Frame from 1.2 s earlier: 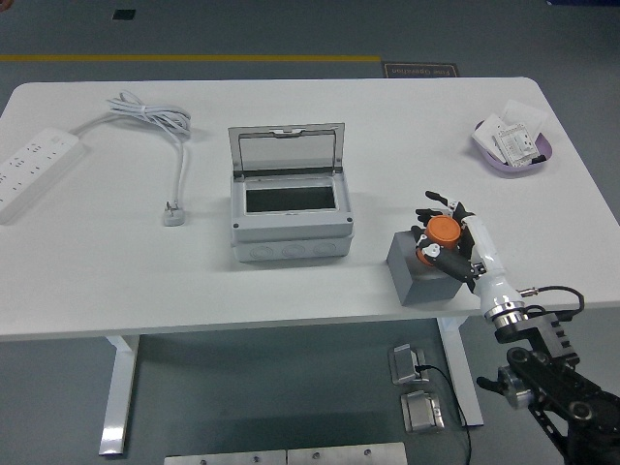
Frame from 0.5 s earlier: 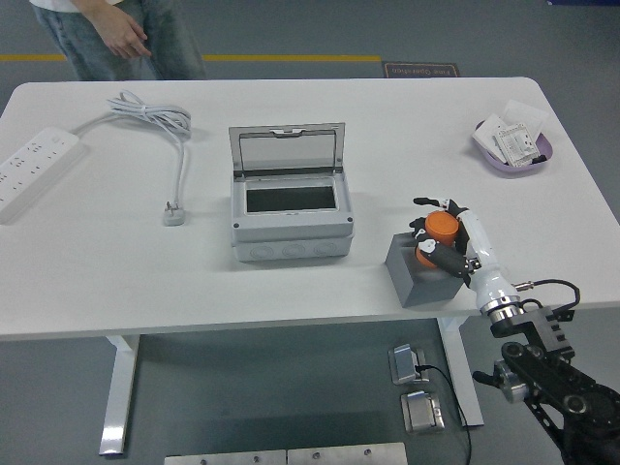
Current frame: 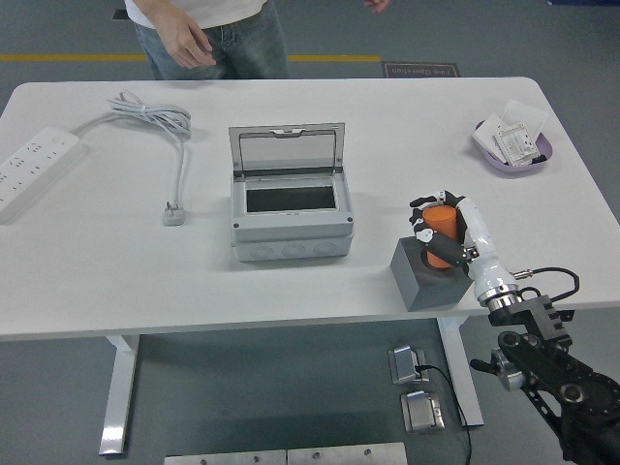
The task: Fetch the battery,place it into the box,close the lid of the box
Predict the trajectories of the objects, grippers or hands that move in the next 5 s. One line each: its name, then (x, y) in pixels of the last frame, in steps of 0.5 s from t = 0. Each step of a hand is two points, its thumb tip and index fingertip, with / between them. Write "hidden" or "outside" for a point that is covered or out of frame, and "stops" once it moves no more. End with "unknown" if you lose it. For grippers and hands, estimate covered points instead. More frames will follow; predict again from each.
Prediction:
orange cylindrical battery: (441, 236) (405, 206) (344, 174) (306, 166) (300, 175) hidden hidden (285, 199) stops
white and black robot hand: (415, 217)/(411, 204) (375, 196)/(370, 186) (312, 177)/(306, 169) (276, 173)/(268, 164) (269, 182)/(261, 176) (256, 197)/(254, 166) (242, 192)/(247, 143) (240, 146)/(249, 102) (268, 113)/(280, 77) (293, 124)/(308, 94) (283, 148)/(296, 118)
human hand on the left: (211, 49)/(214, 63) (236, 119)/(231, 129) (244, 161)/(230, 168) (245, 164)/(232, 162) stops
human hand on the right: (366, 4)/(373, 12) (327, 103)/(334, 111) (323, 155)/(346, 161) (324, 157)/(346, 160) stops

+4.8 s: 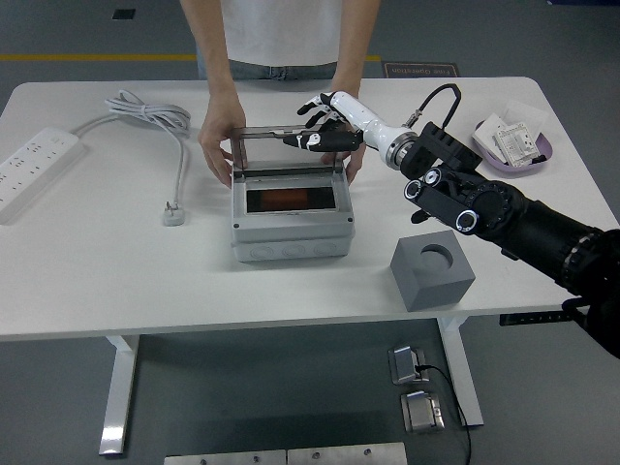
transparent hinged box lid: (287, 149) (288, 158) (291, 188) stops
white and black robot hand: (284, 140)/(298, 112) (281, 160)/(292, 127) (272, 192)/(279, 160) (296, 179)/(304, 149) (366, 152)/(374, 122) (496, 148)/(495, 128) (541, 168)/(508, 162) (582, 203)/(546, 216) (511, 244)/(471, 265) (482, 238)/(442, 259) (473, 232)/(422, 250)
human hand on the left: (245, 165)/(232, 160) (245, 165)/(232, 160) (243, 166)/(232, 163) (216, 98)/(207, 133) outside outside outside outside outside outside outside

